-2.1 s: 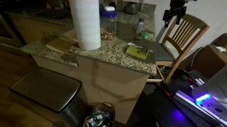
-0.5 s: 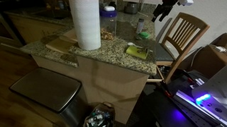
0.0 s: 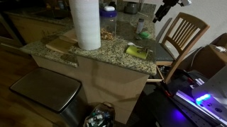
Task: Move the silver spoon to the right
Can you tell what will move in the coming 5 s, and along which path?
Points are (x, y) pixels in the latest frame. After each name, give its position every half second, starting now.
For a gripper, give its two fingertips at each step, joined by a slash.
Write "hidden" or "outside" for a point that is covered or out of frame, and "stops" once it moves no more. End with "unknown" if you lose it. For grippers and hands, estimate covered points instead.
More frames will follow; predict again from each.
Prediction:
gripper: (159, 21)/(154, 22) outside outside outside outside (131, 19)/(127, 22) (132, 20)/(127, 23) (134, 20)/(128, 24) (135, 21)/(127, 24) (138, 22)/(127, 24) (137, 23)/(124, 23)

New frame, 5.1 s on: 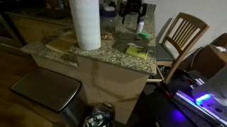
silver spoon: (133, 38) (133, 38) (133, 38) (133, 38) (133, 38) (133, 38) (133, 38) (134, 38) (135, 34) (136, 30) (137, 27)
gripper: (137, 23)/(124, 23) (137, 24)/(123, 23) (159, 11)/(145, 9) (156, 15)/(142, 13) (146, 32)/(135, 30) (143, 35)/(133, 32) (138, 40)/(131, 36) (136, 39)/(132, 36) (134, 37)/(134, 37) (137, 38)/(136, 37) (137, 25)/(137, 25)

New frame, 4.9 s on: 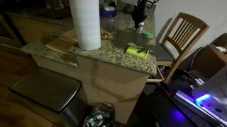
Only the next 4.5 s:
silver spoon: (137, 27) hidden hidden hidden (151, 13) (148, 19) (146, 28) (145, 30) stops
gripper: (137, 28)/(136, 28) (149, 3)/(149, 2) outside (159, 2)/(158, 2) (149, 14)/(149, 13) (147, 20)/(147, 20) (145, 28)/(145, 28) (144, 31)/(144, 30) (144, 28)/(144, 26) (149, 8)/(149, 4)

